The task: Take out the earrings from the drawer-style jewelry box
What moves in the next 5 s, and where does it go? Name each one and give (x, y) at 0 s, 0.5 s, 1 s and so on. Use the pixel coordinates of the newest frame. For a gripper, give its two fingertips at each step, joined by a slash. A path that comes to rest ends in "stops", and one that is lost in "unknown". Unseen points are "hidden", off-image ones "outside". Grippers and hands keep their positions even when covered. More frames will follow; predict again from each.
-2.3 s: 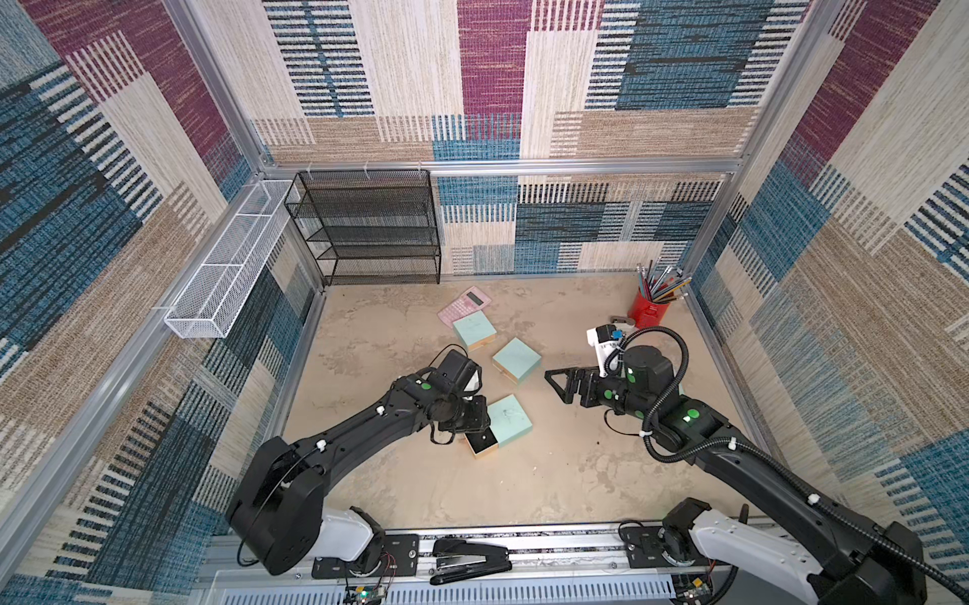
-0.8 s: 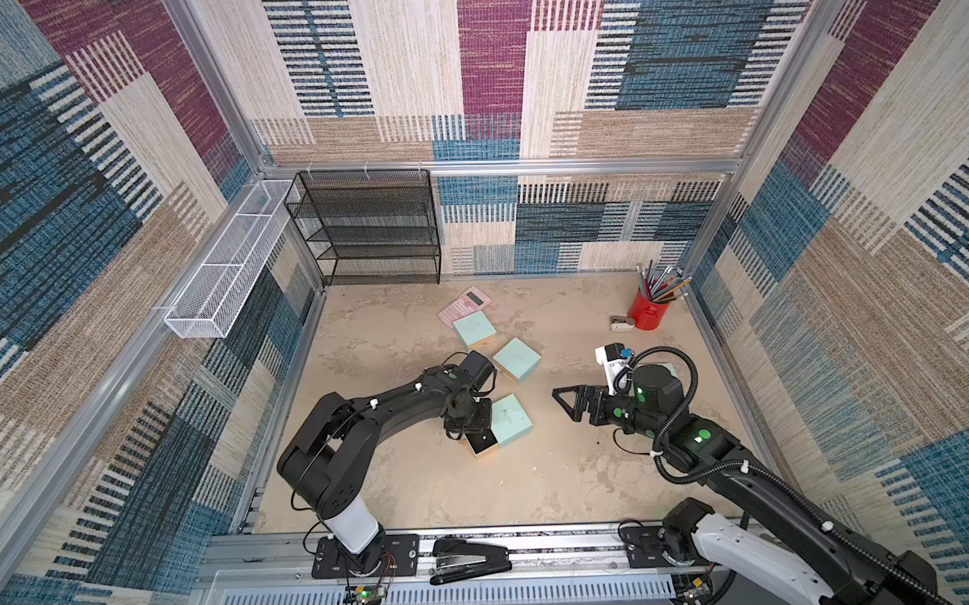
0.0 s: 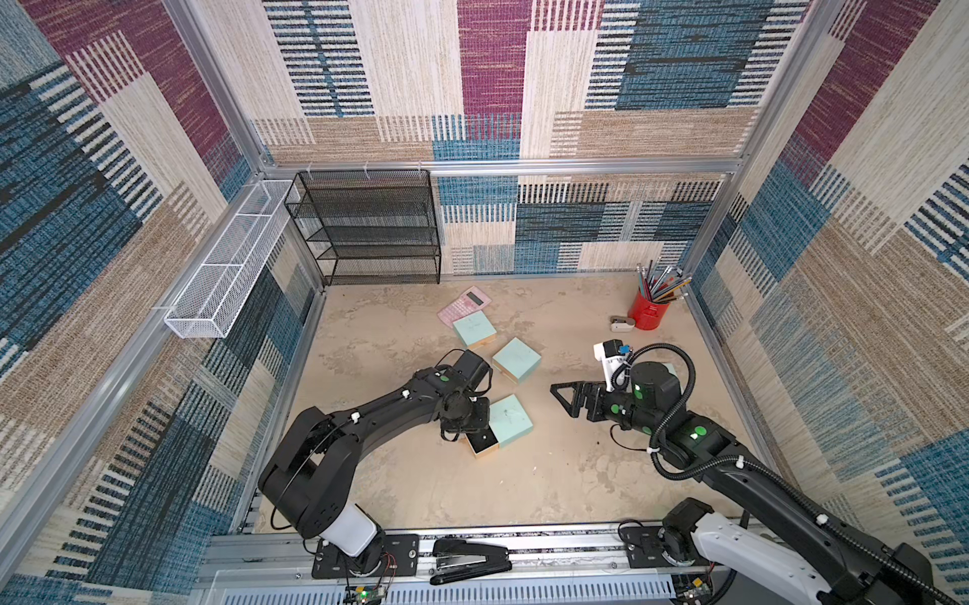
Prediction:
robot's left gripper: (478, 426)/(481, 426) (504, 410)/(507, 410) (575, 410)/(578, 410) (616, 410)/(619, 410) (623, 412)/(626, 412) (623, 413)/(626, 413) (626, 411)/(629, 411) (623, 411)/(629, 411) (620, 407)/(627, 406) (581, 394)/(588, 393) (487, 396)/(498, 392)
robot's right gripper: (551, 389)/(578, 388) (572, 368)/(604, 373) (610, 355)/(642, 368) (625, 343)/(659, 356) (630, 344)/(666, 357) (629, 345)/(665, 358) (627, 347)/(663, 359) (625, 349)/(661, 361) (623, 352)/(658, 363) (607, 346)/(645, 355) (550, 375)/(581, 373)

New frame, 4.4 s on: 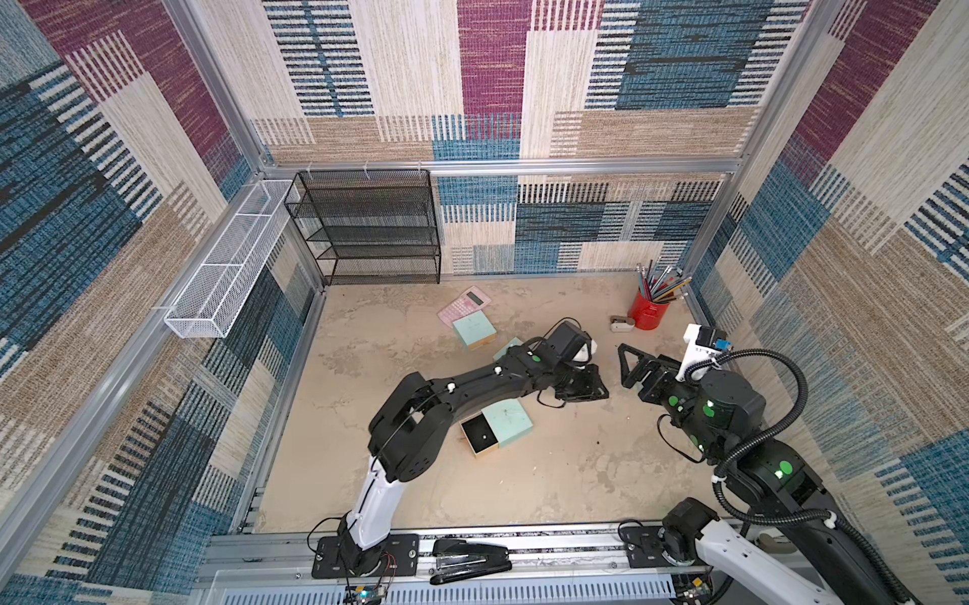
robot's left gripper: (603, 396)/(610, 395) (512, 395)/(522, 392) (446, 414)/(469, 403) (436, 424)/(460, 410) (437, 425)/(461, 411) (437, 425)/(461, 410) (438, 424)/(461, 410) (438, 422)/(461, 407) (439, 420)/(461, 404) (445, 412)/(466, 400) (472, 408)/(496, 408)
robot's right gripper: (620, 347)/(656, 357) (567, 363)/(600, 364) (501, 415)/(527, 406) (477, 434)/(489, 427) (476, 438)/(485, 433) (479, 437)/(489, 432) (480, 437)/(488, 433) (483, 435)/(486, 433) (481, 429)/(484, 427) (516, 404)/(519, 403) (600, 401)/(603, 402)

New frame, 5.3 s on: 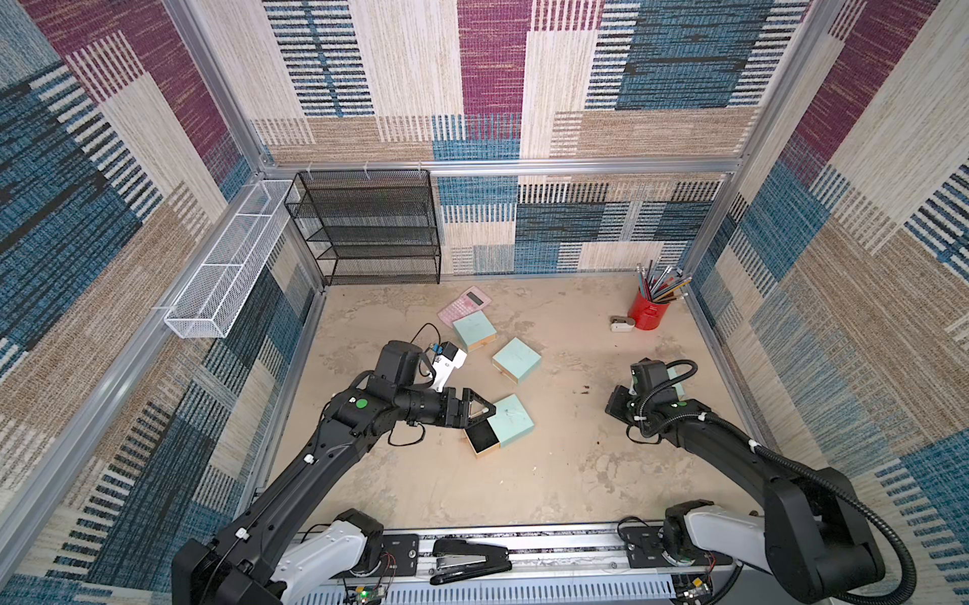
robot's left gripper: (471, 409)/(495, 411) (470, 408)/(494, 410) (467, 407)/(491, 408) (466, 406)/(489, 406) (464, 404)/(487, 403) (464, 403)/(487, 402) (463, 403)/(486, 401) (453, 407)/(480, 403) (441, 424)/(469, 414) (462, 443)/(482, 421) (462, 445)/(482, 422)
robot's right gripper: (610, 404)/(613, 405) (614, 408)/(616, 410) (615, 410)/(618, 412) (620, 414)/(623, 416) (621, 414)/(625, 416) (619, 411)/(625, 415) (620, 406)/(629, 412) (593, 363)/(620, 373) (538, 360)/(567, 359) (525, 398)/(549, 399) (513, 407)/(534, 409)

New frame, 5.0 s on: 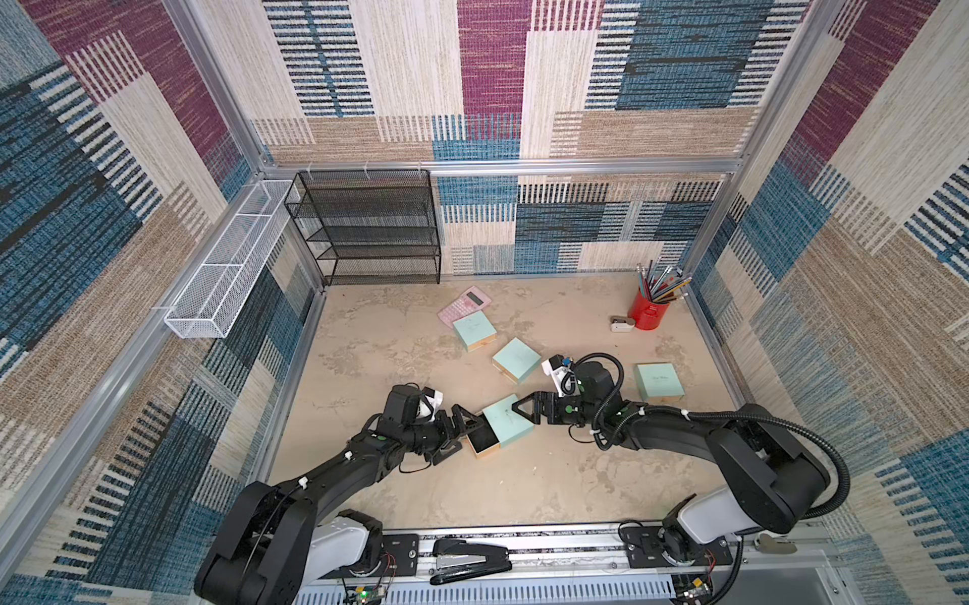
mint drawer-style jewelry box: (498, 425) (500, 423) (502, 422) (503, 422) (503, 422) (503, 422) (508, 424) (525, 426) stops
robot's left gripper: (462, 445)/(482, 422) (477, 436)/(495, 414) (486, 429)/(502, 409) (464, 421)/(485, 402) (471, 394)/(501, 383) (479, 402)/(508, 392) (486, 424)/(511, 412) (510, 437)/(536, 426) (494, 420)/(522, 411) (462, 412)/(492, 410) (460, 416)/(490, 414)
robot's right gripper: (513, 407)/(534, 409) (500, 412)/(520, 413) (497, 411)/(518, 413) (511, 396)/(536, 398) (523, 445)/(524, 445) (514, 439)/(515, 439) (529, 427)/(531, 427) (546, 411)/(549, 411) (543, 389)/(564, 390) (517, 416)/(550, 404) (511, 425)/(543, 411)

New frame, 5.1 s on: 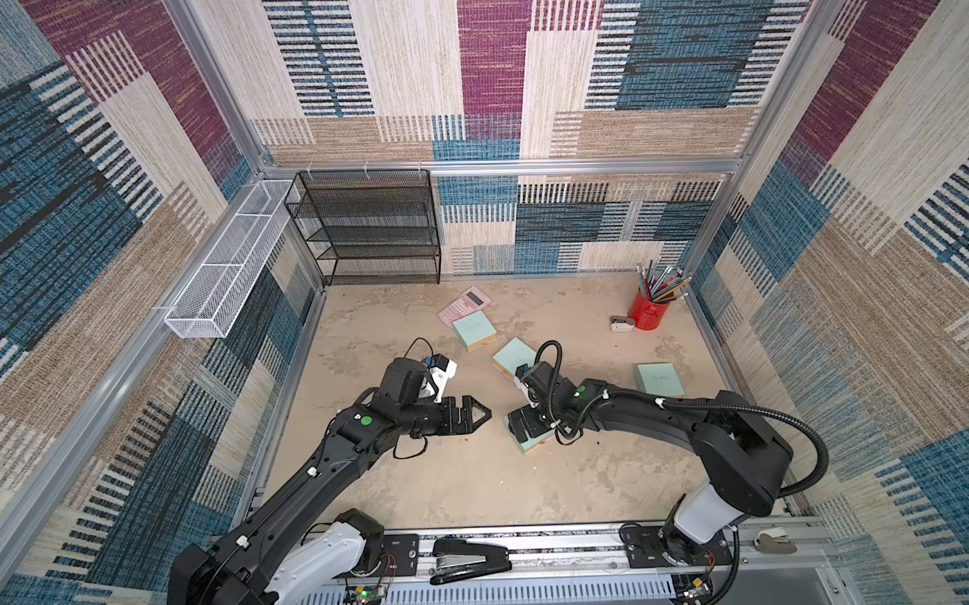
mint drawer-style jewelry box: (531, 428) (531, 428) (563, 401) (604, 374) (614, 379) stops
robot's left gripper: (460, 417)/(490, 414) (458, 417)/(489, 413) (459, 416)/(488, 412) (468, 405)/(495, 404) (466, 408)/(493, 407) (464, 408)/(489, 406) (466, 405)/(489, 406) (466, 404)/(489, 405) (465, 404)/(488, 404) (470, 396)/(495, 386) (478, 350)/(502, 334)
robot's right gripper: (510, 428)/(543, 413) (511, 432)/(544, 415) (540, 401)/(572, 391) (585, 367)/(619, 364) (594, 375)/(628, 374) (596, 380)/(630, 379) (597, 381)/(630, 381) (596, 381)/(632, 382) (600, 370)/(637, 371) (578, 356)/(610, 357) (537, 350)/(559, 354)

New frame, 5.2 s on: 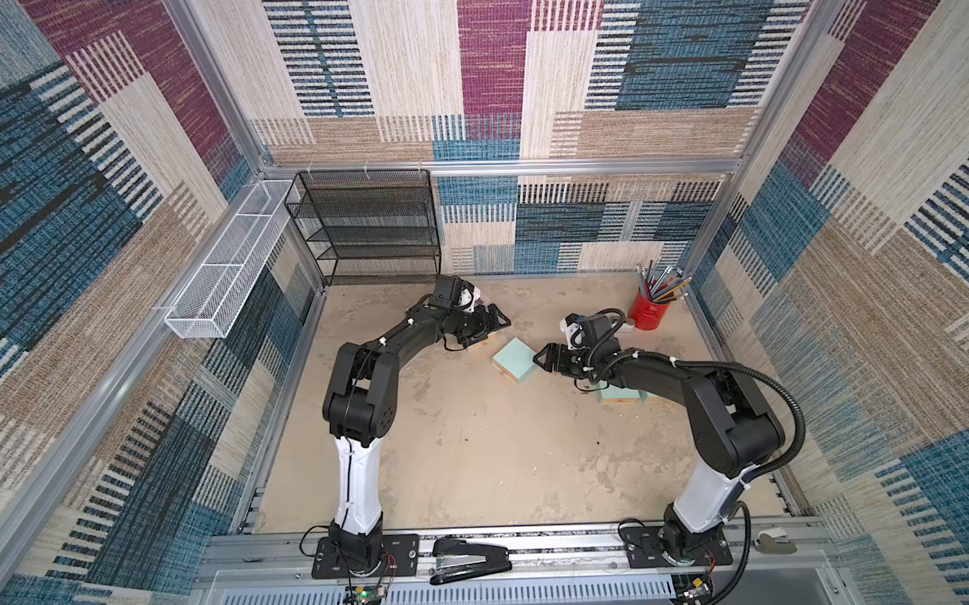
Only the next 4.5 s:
mint drawer-style jewelry box: (516, 360) (516, 361) (511, 375) (503, 397) (495, 419) (495, 430) (494, 430) (491, 430) (483, 431) (481, 431)
robot's left gripper: (489, 335)/(511, 322) (502, 344)/(524, 333) (504, 360)/(525, 348) (497, 378)/(517, 363) (482, 437)/(504, 422) (468, 449)/(494, 436) (459, 414)/(491, 401) (469, 418)/(499, 407) (461, 437)/(490, 426) (442, 414)/(474, 404)
robot's right gripper: (534, 359)/(555, 364) (528, 361)/(546, 368) (522, 357)/(539, 364) (511, 371)/(528, 374) (492, 414)/(509, 411) (500, 400)/(520, 398) (519, 450)/(525, 449) (511, 436)/(517, 436) (502, 432)/(508, 432) (519, 419)/(539, 417)

